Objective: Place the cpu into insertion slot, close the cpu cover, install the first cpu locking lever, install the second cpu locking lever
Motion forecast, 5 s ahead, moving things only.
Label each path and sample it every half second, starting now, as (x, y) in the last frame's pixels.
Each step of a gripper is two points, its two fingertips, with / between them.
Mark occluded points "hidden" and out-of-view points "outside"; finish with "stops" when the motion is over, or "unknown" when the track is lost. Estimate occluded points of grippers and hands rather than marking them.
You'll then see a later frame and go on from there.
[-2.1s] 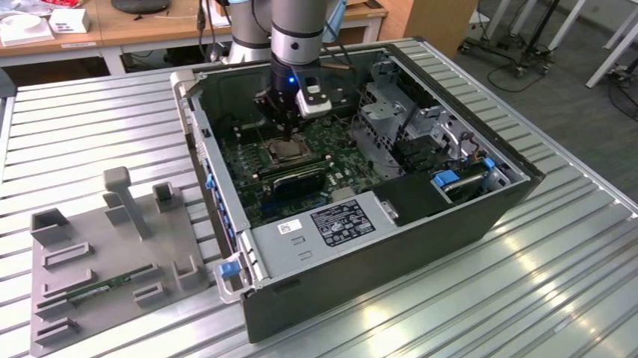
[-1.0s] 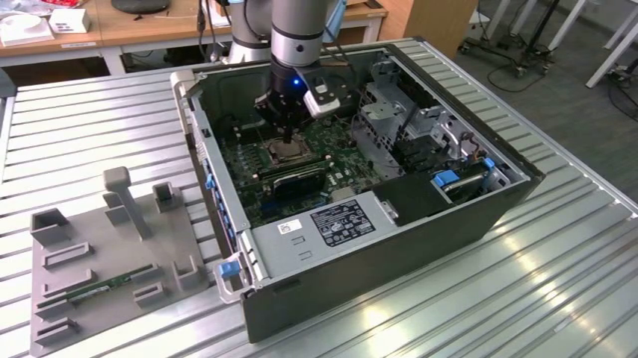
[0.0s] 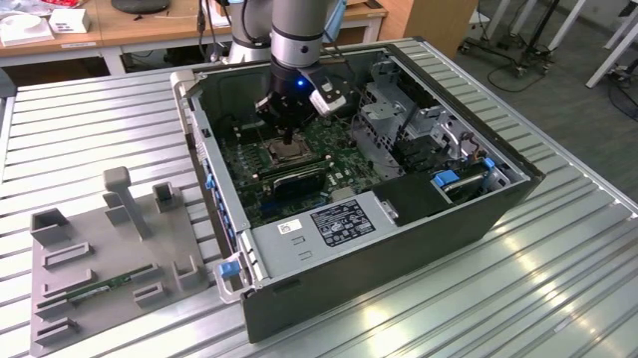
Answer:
gripper: (288, 145)/(288, 145) (288, 145)/(288, 145) (288, 145)/(287, 145) (289, 145)/(288, 145) (287, 146)/(287, 146) (281, 148)/(281, 148) (278, 149)/(278, 149) stops

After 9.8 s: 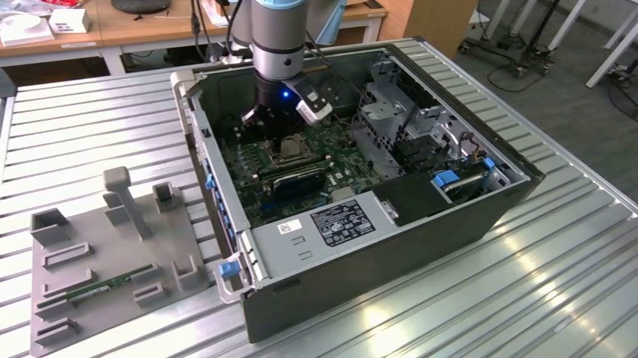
gripper: (277, 152)/(277, 153) (277, 149)/(277, 149) (278, 148)/(278, 148) (282, 147)/(281, 147) (287, 146)/(287, 146) (290, 145)/(289, 145) (290, 145)/(289, 145) (290, 145)/(289, 145) (290, 144)/(289, 144) (290, 139)/(290, 139) (290, 138)/(290, 138)

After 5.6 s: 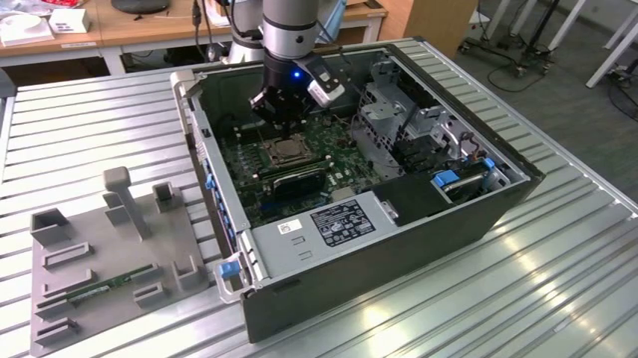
gripper: (285, 140)/(285, 140) (280, 141)/(279, 141) (274, 143)/(273, 143) (267, 146)/(266, 146) (262, 147)/(261, 147) (262, 146)/(261, 146) (262, 142)/(261, 142) (262, 137)/(261, 137) (262, 135)/(261, 135) (259, 135)/(259, 135) (255, 134)/(255, 134)

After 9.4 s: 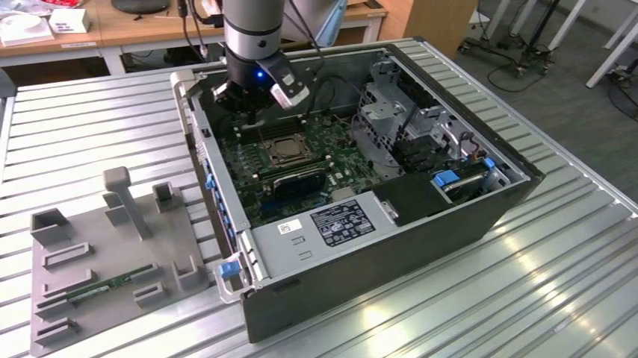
second metal CPU locking lever: (259, 130) (262, 128) (267, 127) (273, 127) (279, 127) stops
gripper: (252, 125)/(252, 125) (257, 124)/(256, 124) (261, 123)/(261, 123) (266, 122)/(266, 122) (266, 122)/(266, 122) (271, 122)/(270, 122) (273, 125)/(273, 125) stops

